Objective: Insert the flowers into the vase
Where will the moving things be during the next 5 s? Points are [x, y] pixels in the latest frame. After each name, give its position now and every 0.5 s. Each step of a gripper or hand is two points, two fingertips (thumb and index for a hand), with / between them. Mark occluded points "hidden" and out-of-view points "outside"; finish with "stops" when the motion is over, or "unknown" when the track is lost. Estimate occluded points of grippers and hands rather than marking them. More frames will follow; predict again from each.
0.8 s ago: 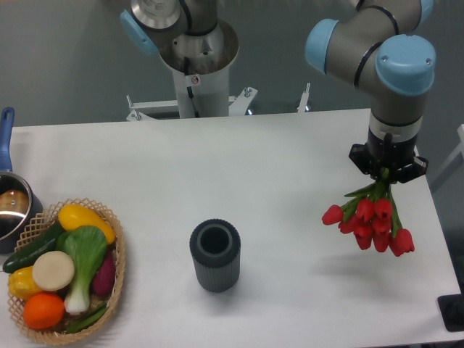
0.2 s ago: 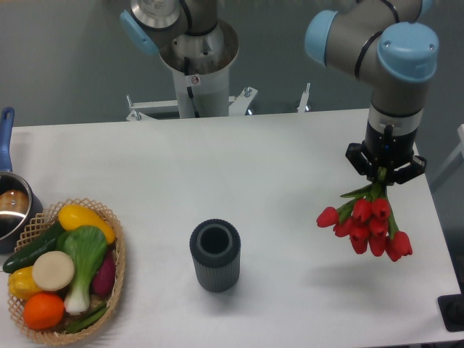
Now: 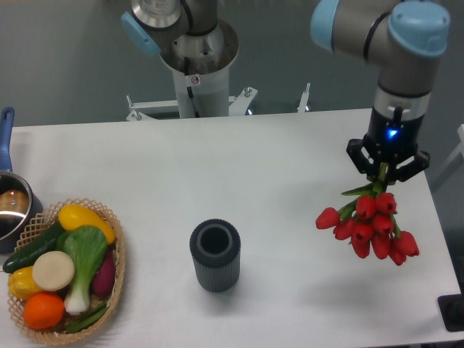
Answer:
red tulip bouquet: [370, 220] [368, 225] [336, 226] [311, 206] [284, 190] [255, 189] [230, 210] [220, 223] [215, 229] [210, 233] [207, 238]
gripper: [378, 190]/[378, 190] [368, 202]/[368, 202] [334, 209]/[334, 209] [311, 200]/[311, 200] [280, 183]/[280, 183] [258, 191]/[258, 191] [232, 209]/[232, 209] [227, 221]/[227, 221] [225, 225]/[225, 225] [220, 229]/[220, 229] [218, 233]/[216, 231]

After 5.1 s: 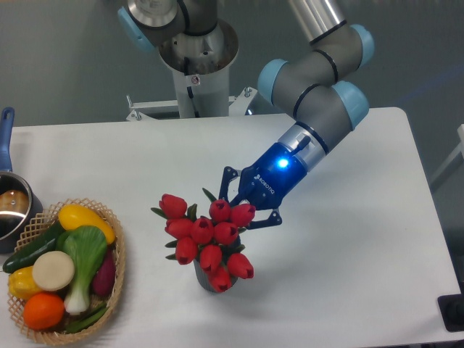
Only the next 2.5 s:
yellow banana: hidden hidden hidden [217, 344] [260, 301] [249, 283]
human hand: outside outside outside outside [245, 313]/[266, 318] [239, 296]/[260, 293]
gripper: [220, 237]/[214, 231] [222, 240]/[211, 228] [251, 241]/[215, 207] [291, 227]/[251, 198] [366, 205]/[319, 189] [406, 178]/[360, 172]

